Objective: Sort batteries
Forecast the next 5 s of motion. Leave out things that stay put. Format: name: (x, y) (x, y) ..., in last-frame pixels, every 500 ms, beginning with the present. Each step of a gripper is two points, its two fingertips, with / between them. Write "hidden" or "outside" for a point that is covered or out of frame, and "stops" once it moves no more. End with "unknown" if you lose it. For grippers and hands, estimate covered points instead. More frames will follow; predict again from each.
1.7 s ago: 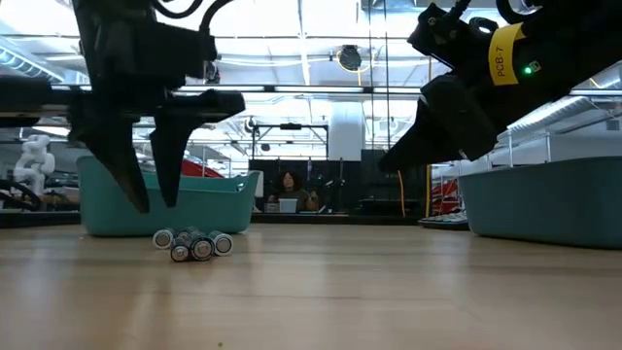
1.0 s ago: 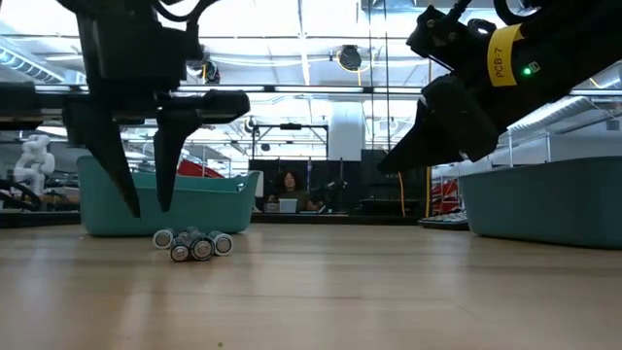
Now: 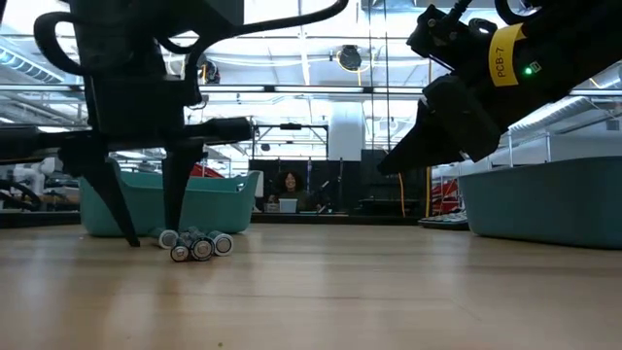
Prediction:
silver and black battery: (163, 238) (166, 188) (168, 137) (171, 109) hidden hidden hidden hidden hidden hidden hidden
silver and black battery: (187, 237) (187, 237) (187, 237) (187, 237) (187, 237) (187, 237) (187, 237) (187, 237) (187, 237) (182, 239) (157, 238)
robot's left gripper: (173, 247)/(140, 256) (143, 264)/(135, 266) (157, 170)/(151, 171) (165, 126)/(162, 127) (165, 148)/(156, 152) (232, 127)/(206, 123) (175, 217)/(145, 225) (194, 221)/(166, 233) (197, 232)/(167, 241) (188, 238)/(156, 245) (156, 269)/(148, 270)

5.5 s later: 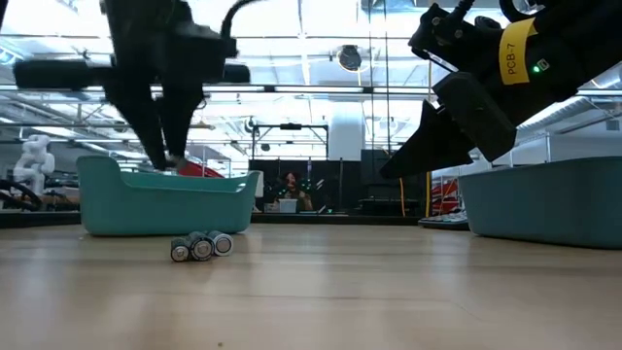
silver and black battery: (173, 162) (184, 119) hidden hidden hidden hidden hidden hidden hidden hidden hidden
silver and black battery: (199, 238) (199, 238) (199, 238) (199, 238) (199, 238) (199, 238) (198, 238) (191, 226) (188, 192) (159, 151) hidden
robot's left gripper: (179, 172)/(173, 174) (188, 115)/(187, 115) (187, 140)/(181, 143) (244, 119)/(233, 115) (213, 176)/(192, 178) (213, 208)/(185, 216) (213, 234)/(186, 241) (183, 267)/(174, 268) (182, 199)/(181, 199) (167, 146)/(162, 148) (216, 146)/(193, 150)
robot's right gripper: (383, 173)/(385, 171) (382, 172)/(385, 171) (388, 173)/(389, 171) (388, 173)/(389, 171) (386, 174)/(387, 173) (384, 192)/(386, 190) (384, 192)/(386, 189) (384, 192)/(386, 190) (383, 191)/(385, 189) (378, 185)/(380, 183) (378, 185)/(380, 183)

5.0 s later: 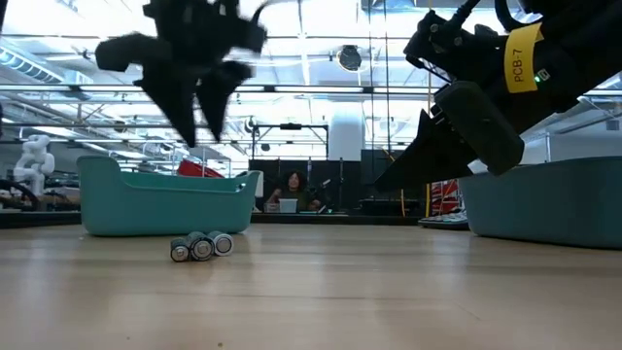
silver and black battery: (213, 237) (213, 237) (213, 237) (213, 237) (213, 237) (213, 237) (214, 234) (218, 226) (222, 218) (229, 130) (173, 182)
robot's left gripper: (216, 146)/(193, 150) (237, 185)/(200, 194) (240, 216)/(208, 224) (241, 216)/(211, 223) (243, 218)/(220, 223) (239, 222)/(215, 227) (233, 249)/(208, 253) (215, 251)/(215, 251) (223, 219)/(223, 219) (229, 134)/(229, 134) (171, 186)/(169, 187)

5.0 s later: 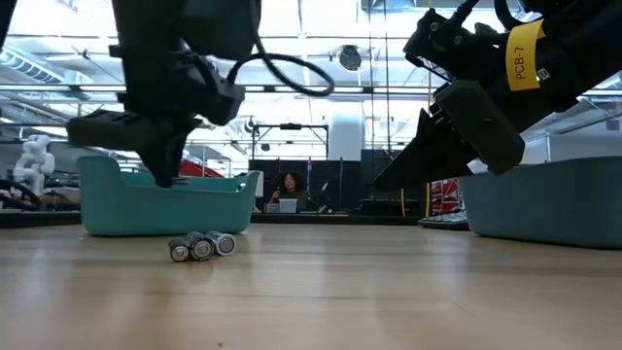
silver battery: (221, 243) (221, 243) (221, 243) (221, 243) (221, 243) (268, 241) (328, 238) (379, 235) (386, 234) stops
silver and black battery: (199, 247) (199, 247) (199, 247) (199, 247) (199, 247) (253, 243) (314, 240) (364, 237) (390, 235) stops
slim silver and black battery: (180, 251) (180, 251) (180, 251) (180, 251) (180, 251) (202, 248) (228, 246) (300, 243) (365, 240) (390, 238) (391, 238)
robot's left gripper: (171, 186)/(169, 187) (177, 187)/(164, 196) (214, 194)/(186, 204) (211, 193)/(175, 201) (173, 227)/(133, 235) (181, 258)/(145, 268) (233, 229)/(207, 241) (270, 224)/(254, 234) (253, 221)/(239, 231) (255, 220)/(241, 230) (279, 205)/(268, 216)
robot's right gripper: (377, 184)/(379, 182) (377, 184)/(379, 182) (377, 185)/(379, 183) (377, 185)/(379, 183) (377, 184)/(379, 182) (377, 184)/(379, 183) (377, 184)/(379, 183) (410, 224)/(413, 221) (393, 245)/(397, 243) stops

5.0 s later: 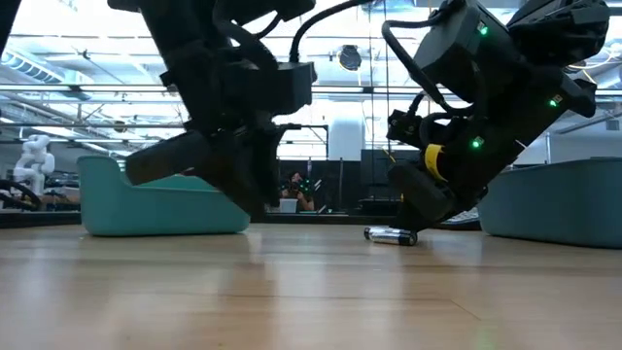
silver and black battery: (394, 235) (370, 237) (352, 238) (346, 239) stops
slim silver and black battery: (393, 238) (367, 241) (345, 243) stops
robot's left gripper: (277, 209)/(265, 220) (294, 189)/(284, 200) (300, 191)/(289, 202) (312, 190)/(303, 200) (319, 174)/(311, 180) (322, 164)/(313, 164) (328, 160)/(320, 158) (327, 161)/(319, 159) (323, 165)/(314, 163) (346, 181)/(340, 184) (356, 192)/(348, 197)
robot's right gripper: (393, 247)/(397, 246) (391, 248)/(395, 246) (386, 204)/(389, 204) (394, 172)/(398, 171) (395, 160)/(398, 158) (398, 145)/(401, 144) (397, 142)/(400, 141) (397, 143)/(400, 141) (397, 143)/(400, 141) (402, 99)/(405, 98) (448, 72)/(450, 72)

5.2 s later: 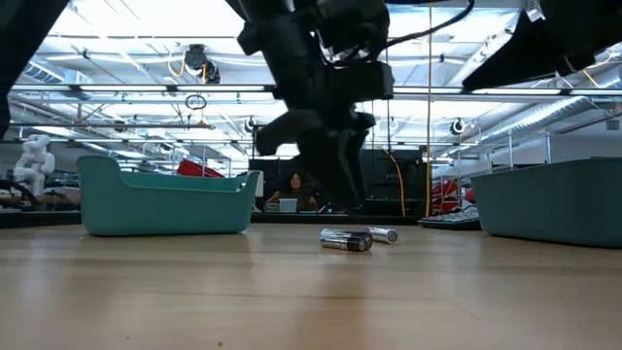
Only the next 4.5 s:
silver battery: (380, 234) (380, 234) (380, 234) (383, 235) (390, 235) (379, 194) (294, 171) (191, 156) hidden hidden
robot's left gripper: (364, 201)/(357, 206) (384, 201)/(374, 206) (383, 202)/(371, 208) (380, 241)/(367, 248) (373, 243)/(370, 244) (372, 199)/(370, 200) (262, 149)/(260, 149) (180, 151)/(178, 151) (165, 167)/(143, 172) (222, 121)/(211, 129)
robot's right gripper: (463, 84)/(465, 85) (475, 95)/(477, 96) (476, 91)/(477, 92) (474, 89)/(476, 90) (469, 86)/(471, 88) (482, 79)/(484, 81) (488, 73)/(490, 76) (487, 72)/(488, 75) (486, 78)/(487, 81) (483, 81)/(485, 83)

